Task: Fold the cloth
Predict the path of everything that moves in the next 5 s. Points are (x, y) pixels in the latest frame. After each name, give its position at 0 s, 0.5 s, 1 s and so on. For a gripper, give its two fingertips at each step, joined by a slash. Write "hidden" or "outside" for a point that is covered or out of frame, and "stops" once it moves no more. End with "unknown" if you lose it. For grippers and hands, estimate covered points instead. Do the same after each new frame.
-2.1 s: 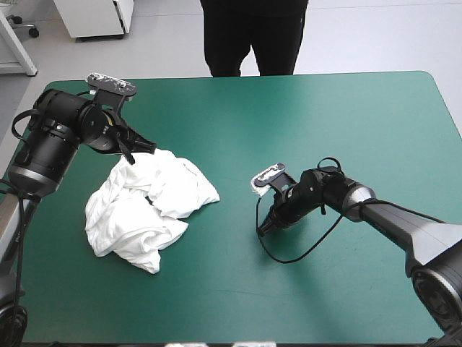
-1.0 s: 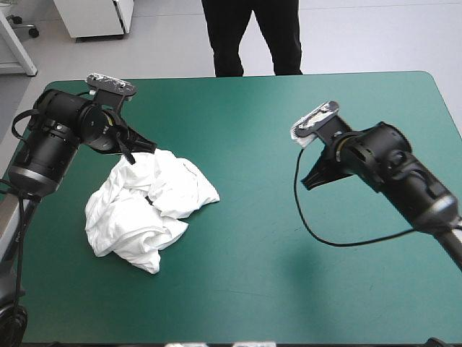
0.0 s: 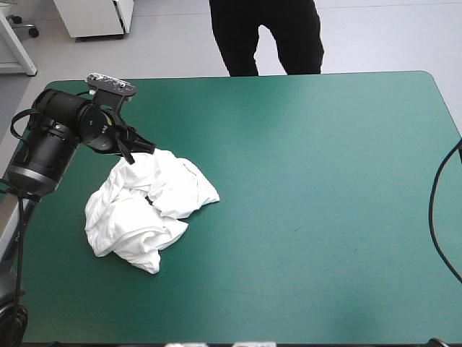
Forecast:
white T-shirt: (144, 206) (144, 206) (146, 206) (153, 207) (196, 211) (251, 215) (253, 215) stops
left gripper: (130, 140)/(142, 149) (130, 156)/(148, 165) (134, 175)/(147, 179) (151, 181)/(157, 184) (207, 188)/(211, 190) (267, 194)/(272, 198) (235, 180)/(245, 187) (202, 165)/(217, 176) (180, 170)/(193, 182) (187, 189)/(198, 198) (200, 203)/(207, 209)
right gripper: outside (444, 165)/(447, 160) (444, 165)/(447, 160) (444, 165)/(447, 160) (444, 164)/(447, 159) (439, 166)/(442, 160) (406, 175)/(409, 170) (374, 185)/(376, 180) (361, 204)/(359, 193) (367, 216)/(359, 193) (365, 219)/(354, 193)

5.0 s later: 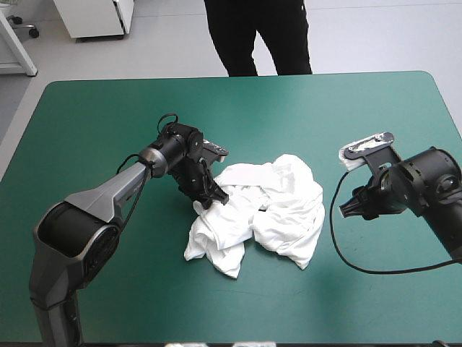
white T-shirt: (256, 214) (256, 214) (256, 214) (256, 214) (256, 213) (255, 178) (253, 146) (254, 167) (254, 189) (254, 210) (254, 210)
left gripper: (200, 203)/(207, 209) (200, 204)/(204, 207) (200, 204)/(204, 207) (200, 204)/(204, 207) (198, 201)/(202, 204) (159, 136)/(163, 140) (123, 76)/(127, 81) (131, 98)/(135, 103) (140, 121)/(143, 125) (148, 142)/(152, 147) (147, 137)/(151, 147)
right gripper: (367, 218)/(356, 192) (341, 227)/(334, 203) (319, 231)/(318, 213) (313, 233)/(315, 222) (314, 230)/(316, 226) (344, 158)/(346, 153) (373, 90)/(375, 85) (362, 107)/(365, 102) (352, 124)/(355, 120) (342, 141)/(345, 136) (345, 144)/(345, 131)

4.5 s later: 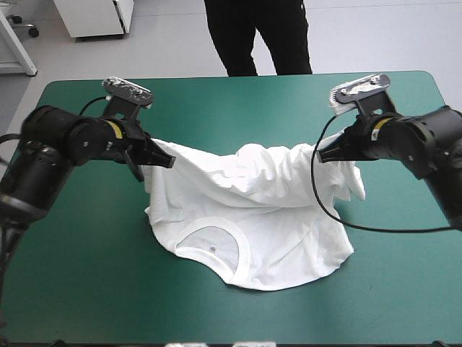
white T-shirt: (254, 210) (254, 210) (255, 211) (255, 212) (255, 212) (255, 212) (255, 212) (255, 212) (256, 210) (256, 206) (254, 186)
left gripper: (148, 142)/(152, 147) (147, 137)/(151, 147) (146, 132)/(150, 147) (146, 142)/(149, 162) (148, 182)/(152, 199) (150, 199)/(161, 211) (154, 207)/(165, 216) (158, 209)/(164, 215) (160, 211)/(164, 214) (157, 206)/(160, 209) (132, 163)/(136, 167)
right gripper: (342, 141)/(345, 137) (345, 144)/(345, 131) (348, 146)/(345, 126) (359, 152)/(353, 124) (375, 169)/(369, 138) (374, 186)/(367, 155) (363, 209)/(360, 182) (346, 235)/(349, 217) (340, 252)/(344, 246) (342, 239)/(346, 236) (355, 188)/(359, 185)

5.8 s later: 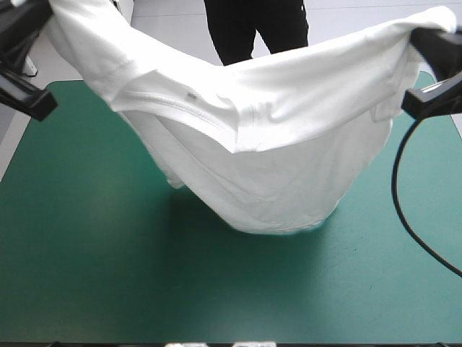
white T-shirt: (250, 116) (253, 167) (256, 204) (259, 208) (259, 201) (259, 204) stops
left gripper: (45, 5)/(51, 11) (42, 18)/(48, 25) (81, 37)/(86, 44) (160, 57)/(164, 61) (180, 63)/(183, 67) (184, 79)/(189, 85) (180, 103)/(186, 117) (157, 140)/(159, 159) (138, 186)/(136, 208) (132, 256)/(132, 275) (134, 295)/(144, 308)
right gripper: (412, 38)/(417, 31) (427, 45)/(432, 37) (406, 59)/(410, 53) (347, 77)/(350, 73) (330, 87)/(332, 84) (324, 107)/(324, 99) (329, 130)/(325, 110) (351, 154)/(346, 128) (367, 182)/(359, 152) (360, 217)/(349, 189) (362, 232)/(352, 204)

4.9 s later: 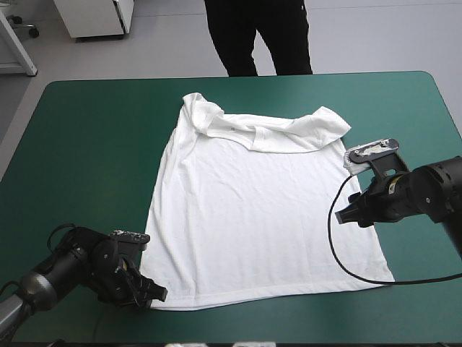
white T-shirt: (259, 207) (259, 207) (259, 207) (260, 205) (259, 198) (259, 165) (264, 137) (253, 128) (262, 90) (256, 47) (253, 63)
left gripper: (134, 294)/(144, 309) (136, 298)/(144, 308) (139, 302)/(144, 307) (142, 290)/(145, 293) (144, 261)/(147, 265) (139, 174)/(142, 179) (98, 63)/(103, 67) (72, 0)/(78, 0) outside outside outside
right gripper: (362, 226)/(351, 197) (365, 253)/(356, 227) (368, 280)/(362, 256) (368, 282)/(366, 268) (370, 263)/(372, 258) (385, 173)/(388, 168) (417, 77)/(421, 71) (435, 0)/(440, 0) outside outside outside

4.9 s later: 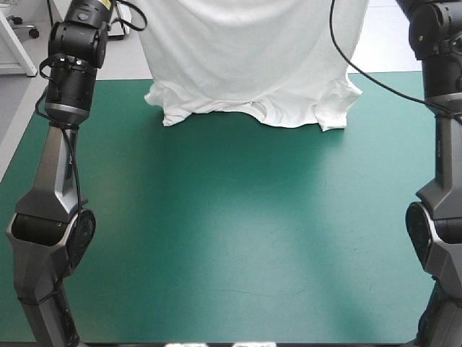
white T-shirt: (254, 47) (249, 100) (254, 149) (252, 196) (253, 207) stops
left gripper: outside (143, 61)/(146, 66) (146, 171)/(148, 175) (129, 245)/(131, 250) (125, 269)/(127, 274) (130, 242)/(134, 249) (138, 196)/(145, 206) (146, 150)/(155, 163) (144, 152)/(158, 162) (156, 166)/(168, 172) (164, 168)/(168, 171)
right gripper: outside (351, 70)/(354, 66) (355, 172)/(357, 168) (366, 275)/(368, 269) (373, 299)/(374, 292) (372, 271)/(372, 259) (367, 226)/(365, 207) (362, 180)/(359, 155) (358, 170)/(354, 145) (356, 170)/(352, 146) (353, 171)/(349, 147)

